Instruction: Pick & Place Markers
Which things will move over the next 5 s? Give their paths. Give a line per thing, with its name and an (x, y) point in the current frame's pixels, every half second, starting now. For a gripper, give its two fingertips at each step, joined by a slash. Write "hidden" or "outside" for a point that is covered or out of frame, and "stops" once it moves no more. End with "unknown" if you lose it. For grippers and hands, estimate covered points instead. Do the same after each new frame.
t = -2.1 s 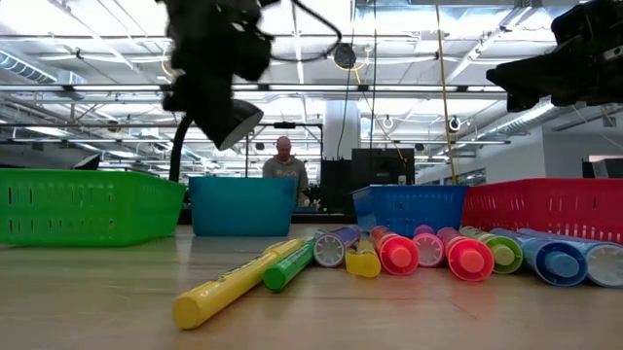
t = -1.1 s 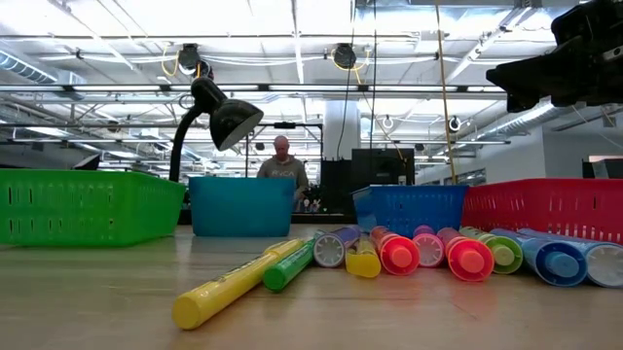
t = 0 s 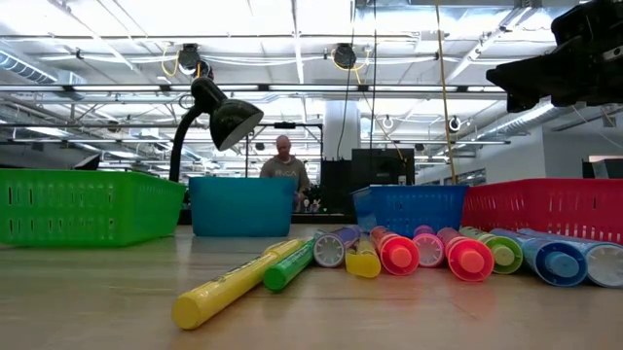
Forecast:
blue highlighter with clear cap: hidden hidden hidden hidden (266, 66) (248, 94) (228, 135) (241, 147) hidden hidden hidden
robot's left gripper: outside outside outside outside (254, 87)/(258, 81) (267, 86)/(270, 82) (245, 143)/(248, 141) (250, 153)/(263, 147) (216, 139)/(224, 121) outside outside

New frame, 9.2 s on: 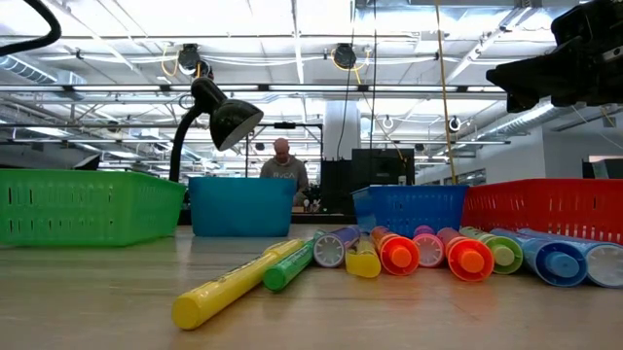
blue highlighter with clear cap: hidden hidden hidden (62, 60) (274, 30) (355, 207) (349, 233) stops
robot's left gripper: outside outside outside (43, 72)/(39, 65) (289, 37)/(291, 34) (255, 125)/(256, 125) (342, 38)/(347, 32) (356, 163)/(361, 167) (349, 194)/(352, 196) (334, 226)/(332, 232) (332, 240)/(330, 246)

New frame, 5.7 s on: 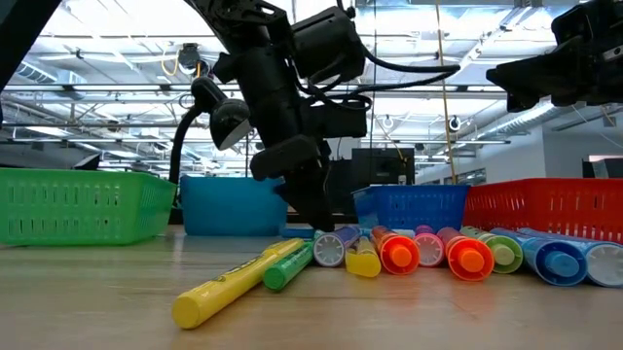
blue highlighter with clear cap: (347, 234) (344, 150) (294, 78) (239, 134) (235, 171) hidden hidden hidden hidden hidden hidden
robot's left gripper: (334, 235)/(334, 236) (352, 141)/(352, 141) (272, 82)/(274, 81) (229, 137)/(233, 137) (236, 181)/(242, 180) (231, 183)/(248, 179) (240, 103)/(255, 85) (195, 37)/(192, 16) (178, 79)/(153, 59) (165, 93)/(146, 78) (163, 99)/(144, 81)
robot's right gripper: (498, 80)/(491, 84) (498, 80)/(491, 83) (498, 79)/(491, 83) (498, 80)/(491, 83) (498, 80)/(491, 83) (498, 80)/(491, 83) (498, 80)/(491, 83) (498, 80)/(491, 83) (498, 80)/(491, 83) (498, 79)/(491, 83) (506, 37)/(498, 45)

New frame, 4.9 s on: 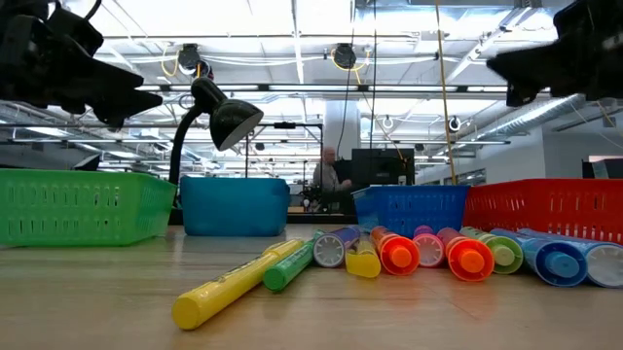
light blue marker with white end: (580, 255) (580, 255) (580, 255) (580, 255) (589, 256) (597, 256) (604, 257) (612, 256) (584, 119) (459, 72) (359, 106)
thick blue marker: (544, 257) (544, 257) (544, 257) (544, 257) (545, 257) (545, 257) (553, 258) (549, 257) (558, 258) (551, 257) (552, 257)
robot's right gripper: (498, 62)/(492, 67) outside outside (529, 57)/(477, 61) (574, 197)/(514, 181) outside/(557, 239) outside/(608, 260) outside/(604, 229) (585, 125)/(565, 128) (467, 81)/(457, 85) (364, 104)/(364, 105)

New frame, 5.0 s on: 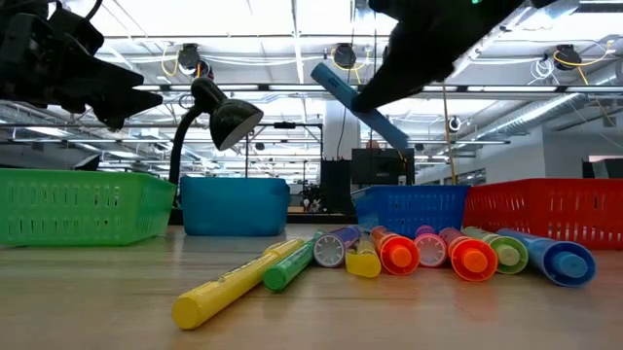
light blue marker with white end: (359, 106) (381, 121) (401, 137) (408, 145) (405, 154) (400, 168) hidden hidden hidden hidden hidden
robot's right gripper: (364, 104)/(364, 105) (390, 91)/(392, 92) (401, 131)/(402, 133) (404, 136)/(405, 139) (404, 135)/(405, 140) (404, 135)/(406, 140) (401, 130)/(403, 136) (428, 46)/(412, 55) (586, 95)/(504, 96) (580, 211)/(508, 195) (586, 239)/(518, 226)

